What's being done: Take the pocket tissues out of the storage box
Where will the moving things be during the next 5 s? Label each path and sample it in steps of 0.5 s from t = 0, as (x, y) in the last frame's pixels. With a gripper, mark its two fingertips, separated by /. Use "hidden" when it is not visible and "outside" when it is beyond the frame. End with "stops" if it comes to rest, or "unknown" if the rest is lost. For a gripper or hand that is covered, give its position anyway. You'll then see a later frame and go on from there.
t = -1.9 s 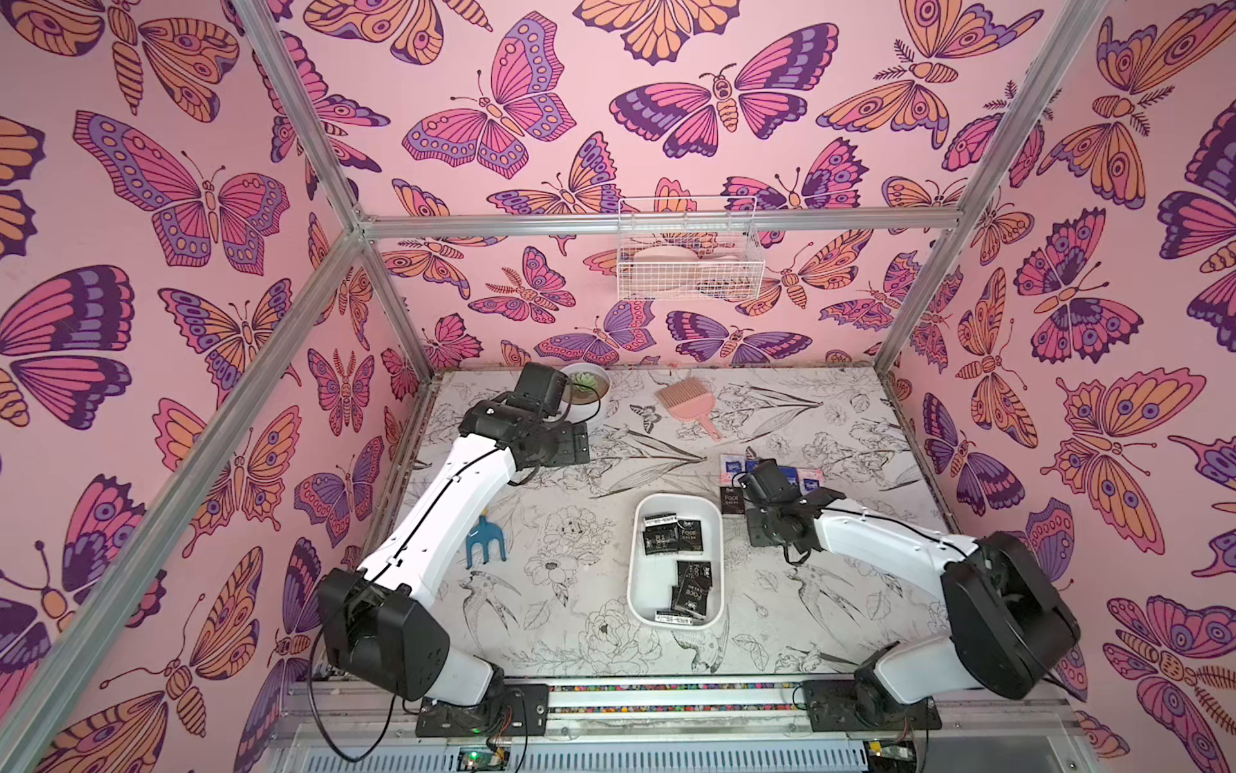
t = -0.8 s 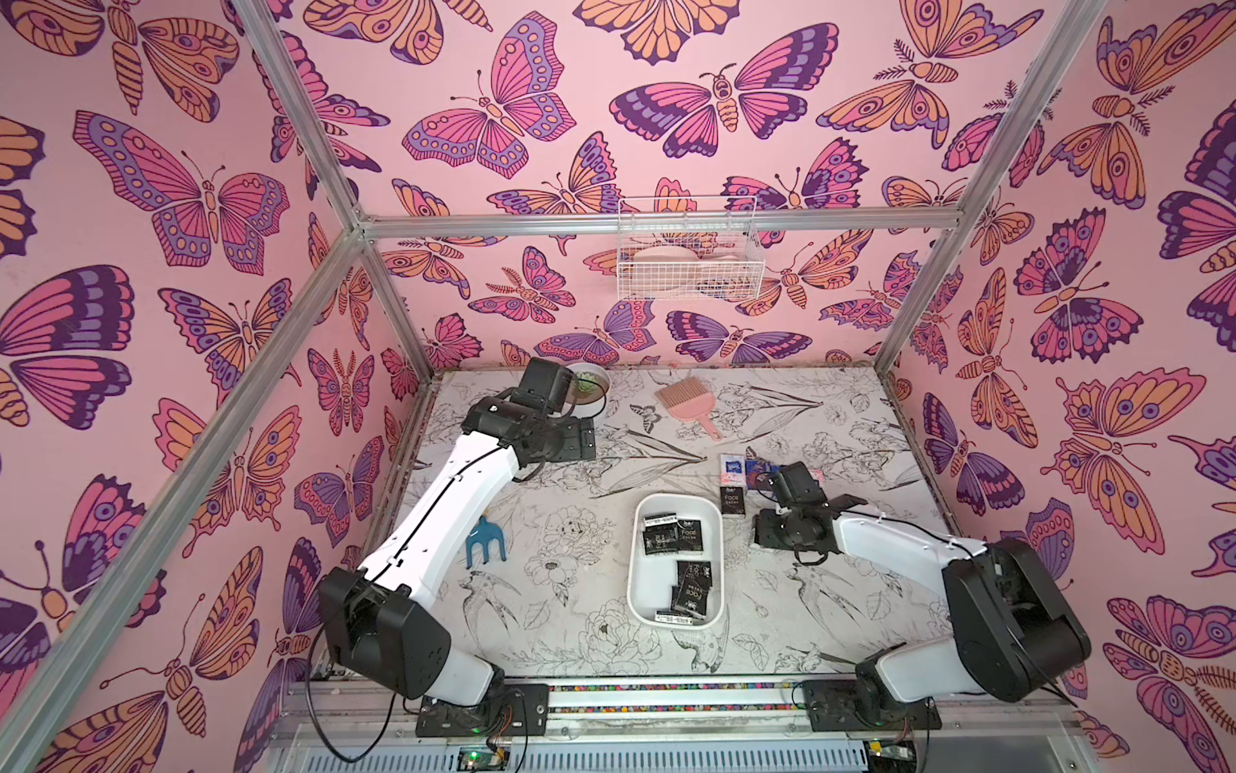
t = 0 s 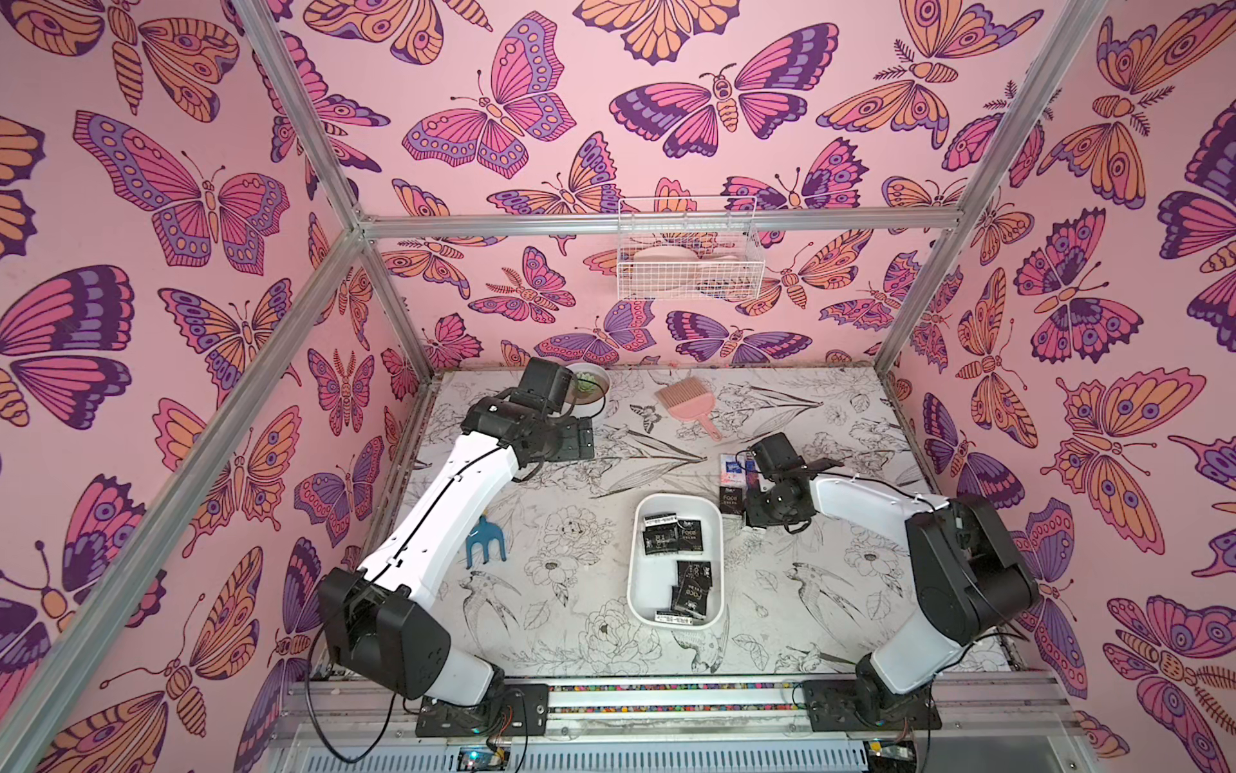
right gripper: (747, 522)/(747, 499) (744, 520)/(744, 497) (744, 518)/(744, 495) (737, 515)/(737, 492) (730, 512)/(730, 489) (730, 512)/(730, 489) (732, 513)/(732, 489) (738, 514)/(738, 491) (722, 506)/(720, 481) (709, 501)/(707, 475) (727, 508)/(725, 484)

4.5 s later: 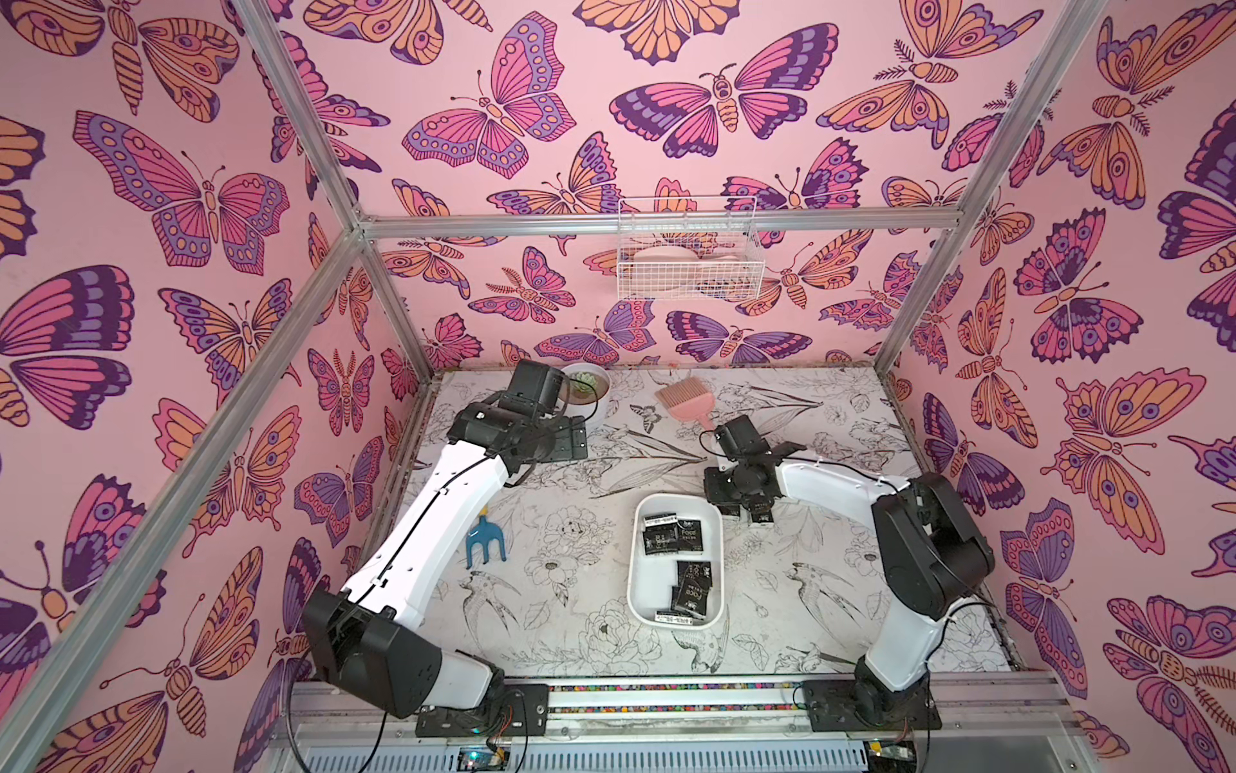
black pocket tissue pack: (661, 524) (659, 525) (657, 527) (657, 528) (657, 528) (657, 528) (657, 528) (657, 528) (656, 527) (660, 516) (724, 494)
right gripper: (709, 501)/(707, 475) (727, 508)/(725, 484) (744, 515)/(744, 492) (761, 530)/(761, 506) (758, 526)/(756, 503) (759, 523)/(757, 501) (725, 523)/(714, 502) (686, 540)/(672, 521) (665, 540)/(657, 523) (674, 529)/(665, 511) (733, 507)/(728, 486)

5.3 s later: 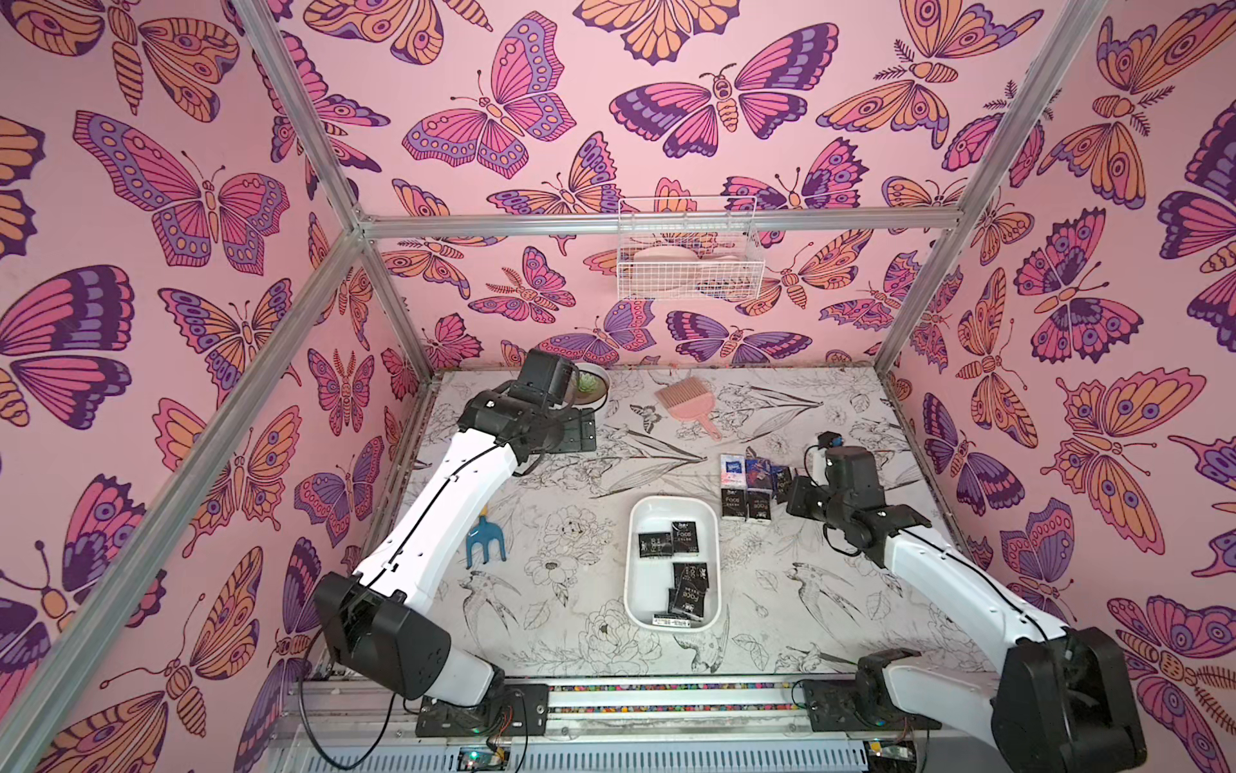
right gripper: (790, 512)/(794, 487) (793, 523)/(796, 500) (796, 531)/(798, 510) (797, 529)/(799, 507) (793, 524)/(796, 502) (790, 519)/(794, 498) (790, 512)/(793, 490) (772, 505)/(774, 482) (695, 547)/(683, 527) (667, 569)/(648, 551) (664, 565)/(649, 548)

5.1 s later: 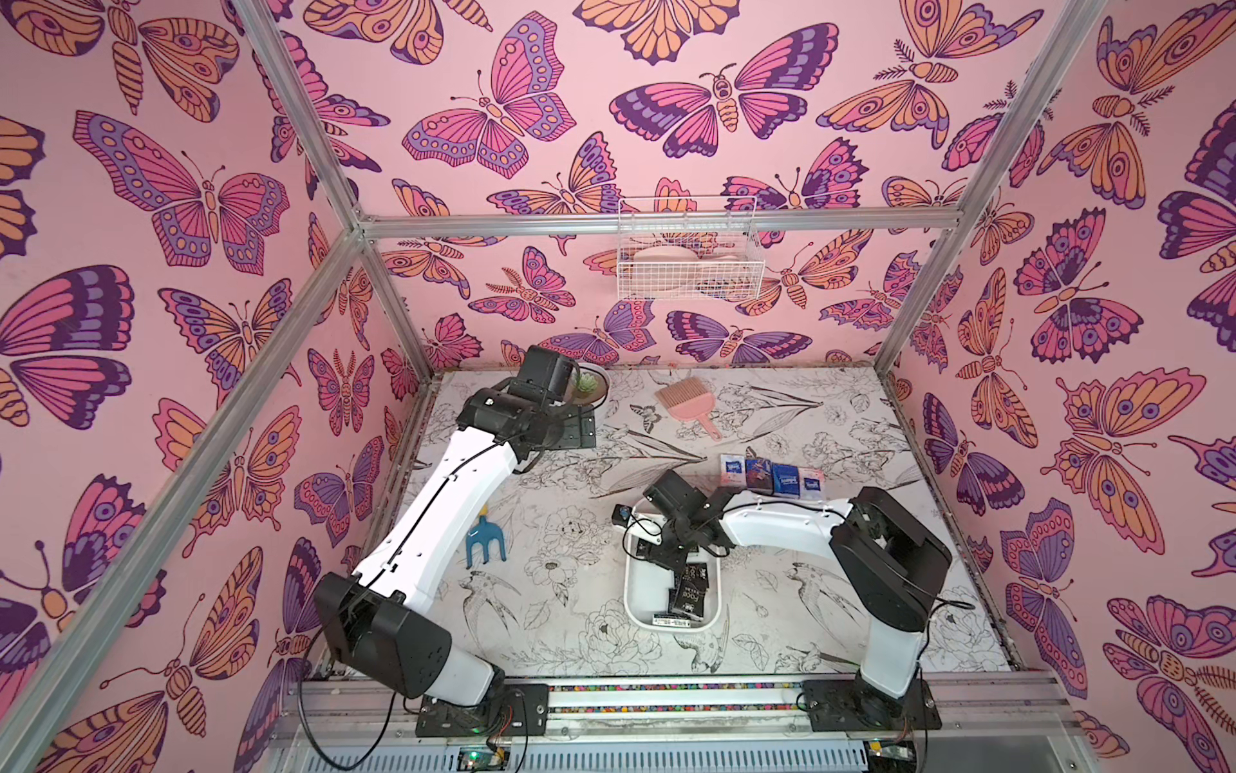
black pocket tissue pack: (653, 551) (695, 506) (756, 512) (817, 518) (813, 524) (811, 524) (809, 519) (807, 516) (807, 516) hidden hidden
right gripper: (662, 564)/(649, 547) (707, 524)/(688, 502) (758, 526)/(750, 502) (809, 528)/(813, 502) (807, 518)/(813, 493) (815, 526)/(819, 501) (811, 520)/(815, 496) (805, 513)/(809, 490) (794, 501)/(798, 475) (681, 531)/(703, 525) (663, 540)/(690, 540)

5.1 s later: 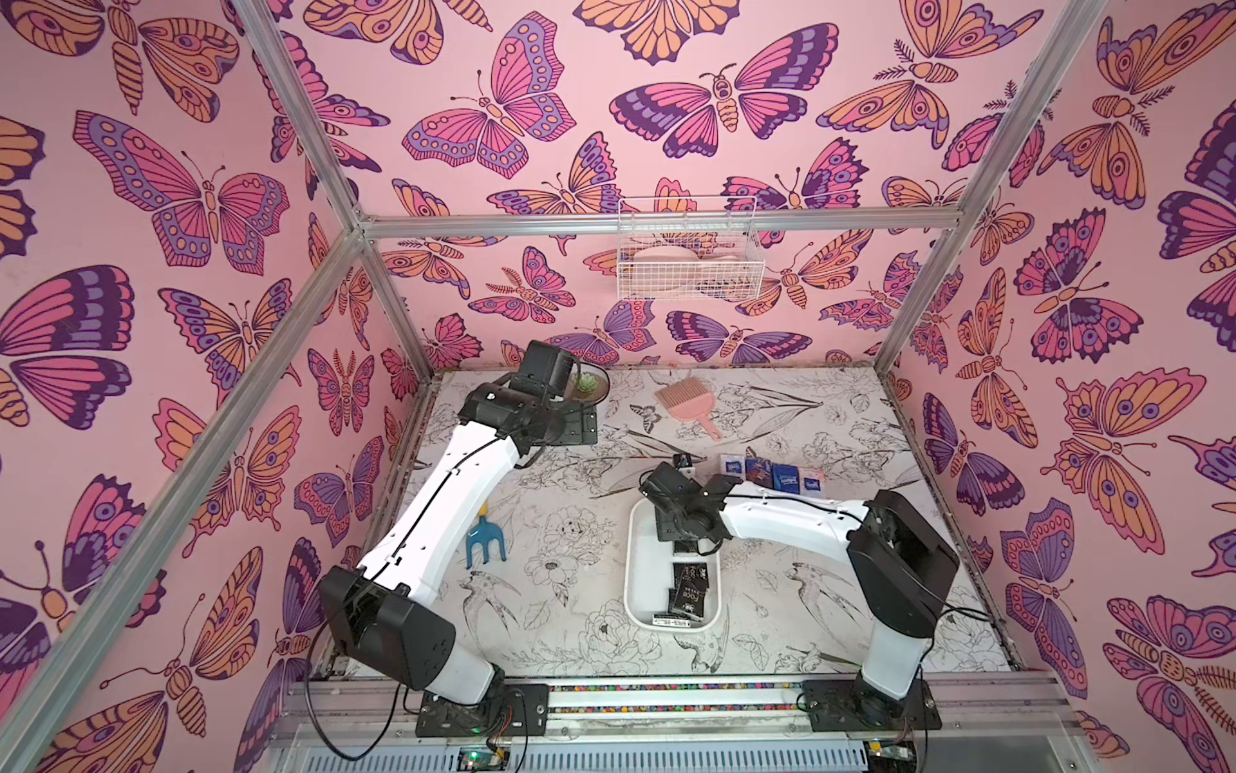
black pocket tissue pack: (686, 537) (684, 537) (707, 512) (737, 527) (748, 542) (744, 540) (741, 535) (737, 532) hidden hidden (736, 531)
right gripper: (664, 541)/(691, 541) (664, 545)/(691, 547) (695, 524)/(719, 525) (729, 537)/(749, 537) (740, 544)/(756, 544) (739, 544)/(754, 544) (740, 544)/(755, 544) (744, 543)/(758, 545) (702, 546)/(719, 547) (683, 571)/(703, 574) (672, 601)/(695, 607)

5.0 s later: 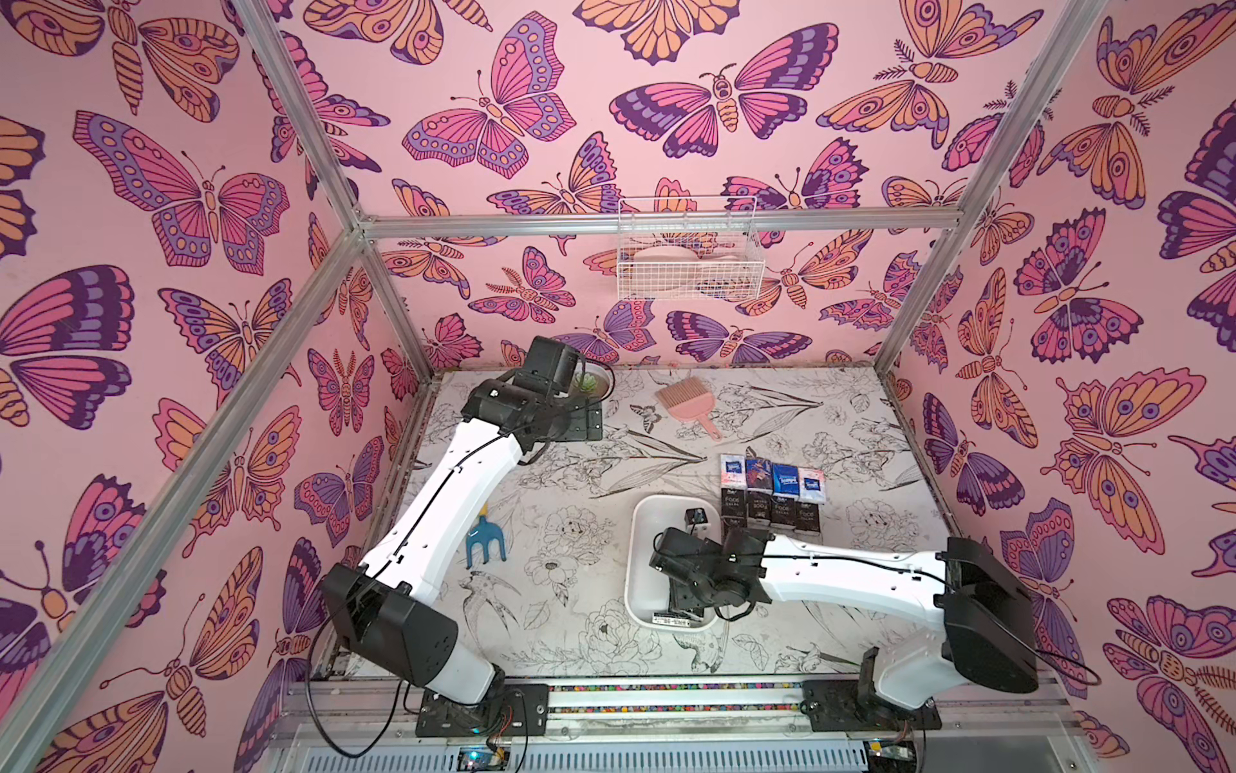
black pocket tissue pack: (688, 599) (670, 593) (653, 587) (651, 590) (649, 593) (682, 572) (777, 553) (773, 561) (775, 560) (768, 550) (761, 539)
right gripper: (672, 601)/(695, 607) (658, 577)/(683, 580) (643, 553)/(670, 553) (641, 573)/(665, 573) (639, 593)/(661, 593) (673, 574)/(694, 572) (769, 550)/(787, 552) (767, 557)/(786, 560) (775, 557)/(791, 563) (770, 550)/(785, 556) (765, 543)/(780, 549)

